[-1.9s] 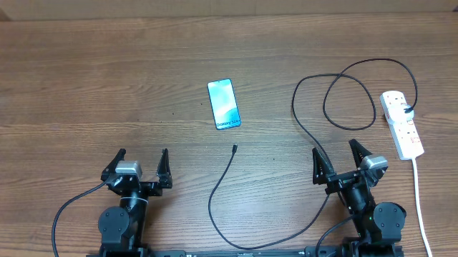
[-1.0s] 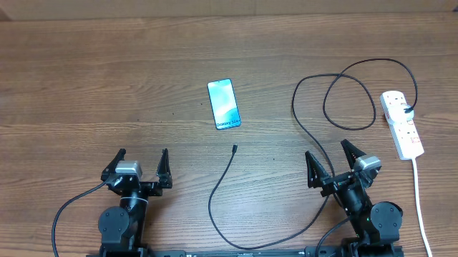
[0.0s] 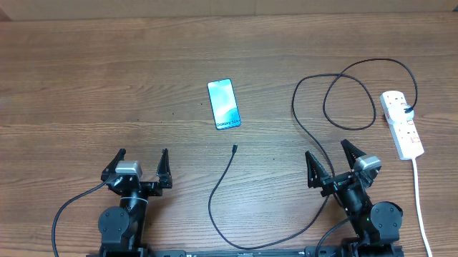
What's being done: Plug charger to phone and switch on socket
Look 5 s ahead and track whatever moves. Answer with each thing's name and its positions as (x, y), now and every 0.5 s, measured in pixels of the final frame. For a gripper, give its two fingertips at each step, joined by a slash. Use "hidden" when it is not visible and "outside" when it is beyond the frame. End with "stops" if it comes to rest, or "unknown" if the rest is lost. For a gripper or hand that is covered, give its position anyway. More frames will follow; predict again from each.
robot's left gripper: (125, 151)/(163, 151) (125, 151)/(163, 151) (125, 151)/(163, 151) (125, 151)/(163, 151) (125, 151)/(163, 151) (125, 151)/(163, 151) (125, 151)/(163, 151) (125, 151)/(163, 151) (124, 151)/(162, 151) (124, 144)/(164, 147) (93, 153)/(146, 163)

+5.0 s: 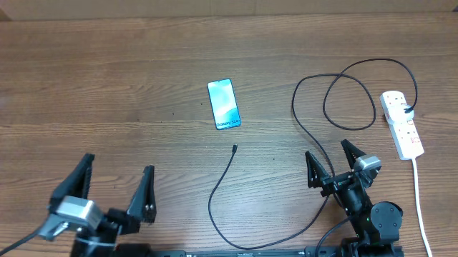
robot's left gripper: (93, 153)/(146, 163) (102, 141)/(152, 145) (139, 140)/(178, 135) (146, 137)/(183, 129) (146, 137)/(183, 129) (162, 134)/(165, 133) (164, 131)/(164, 131) (154, 133)/(187, 123) (182, 155)/(219, 147) (191, 157)/(226, 150) (182, 117)/(219, 108)

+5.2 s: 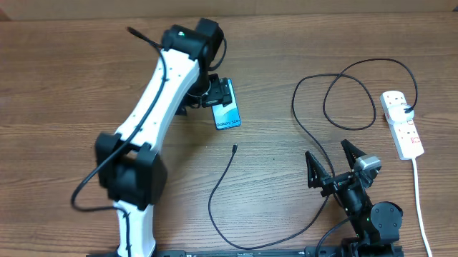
blue-screen smartphone: (224, 104) (224, 104) (225, 104) (226, 104) (227, 103) (227, 103) (221, 110) (216, 116) stops
robot's left gripper: (187, 114)/(222, 106) (199, 110)/(230, 104) (204, 108)/(234, 102) (206, 109)/(236, 103) (209, 106)/(238, 99) (211, 103)/(240, 97) (207, 119)/(233, 115) (198, 131)/(229, 127) (203, 113)/(234, 112) stops

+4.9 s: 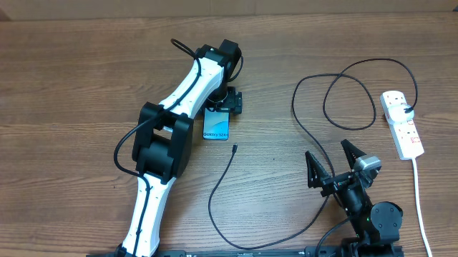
robot's left gripper: (203, 113)/(233, 114) (207, 116)/(232, 116) (205, 122)/(236, 120) (205, 122)/(236, 120) (205, 122)/(236, 121) (205, 123)/(236, 121) (205, 123)/(236, 121) (205, 123)/(236, 122) (205, 123)/(236, 122) (208, 122)/(235, 121) (209, 122)/(234, 121)
robot's right gripper: (309, 152)/(342, 141) (309, 152)/(342, 141) (309, 152)/(342, 141) (309, 152)/(342, 141) (315, 149)/(351, 140) (301, 160)/(332, 143) (312, 139)/(344, 130) (297, 91)/(326, 92) (281, 111)/(308, 120) (282, 107)/(310, 119) (270, 124)/(298, 135)

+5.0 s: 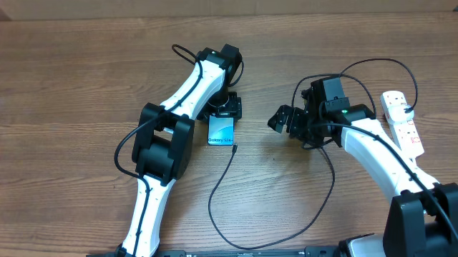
blue-screen smartphone: (222, 121) (229, 124) (230, 122) (232, 121) (231, 122) (230, 120) (231, 119) (234, 113) (237, 105) (235, 98) (233, 91)
robot's left gripper: (209, 122)/(234, 121) (217, 123)/(241, 123) (222, 124)/(246, 121) (221, 123)/(246, 120) (219, 122)/(249, 118) (220, 121)/(249, 117) (221, 121)/(250, 117) (227, 120)/(252, 116) (235, 102)/(244, 94) (244, 89)/(245, 86) (245, 87)/(245, 85)
robot's right gripper: (270, 124)/(297, 134) (247, 126)/(271, 134) (225, 123)/(244, 130) (222, 123)/(234, 127) (224, 125)/(236, 129) (227, 124)/(235, 127) (230, 125)/(234, 126) (236, 126)/(236, 126) (234, 110)/(234, 110) (231, 102)/(231, 102) (229, 101)/(229, 101)

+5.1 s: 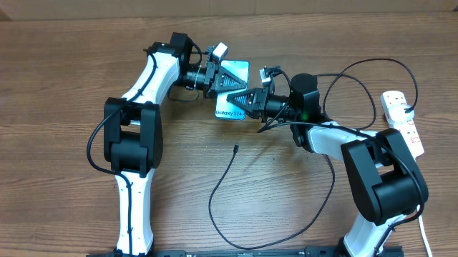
blue-screen smartphone: (233, 90) (233, 88) (204, 96) (191, 109) (186, 119) (182, 125) (178, 131) (177, 133) stops
robot's left gripper: (245, 85)/(245, 84) (246, 82)/(246, 82) (212, 93)/(212, 92) (204, 100)/(204, 100) (193, 122)/(193, 122) (186, 125)/(186, 124) stops
robot's right gripper: (229, 100)/(229, 100) (222, 108)/(226, 116) (248, 126)/(259, 138) (252, 119)/(283, 128) (240, 138)/(263, 143) (233, 152)/(253, 157) (255, 155)/(260, 157) (275, 143)/(301, 153) (274, 143)/(289, 150) (281, 142)/(287, 146) (283, 144)/(287, 146)

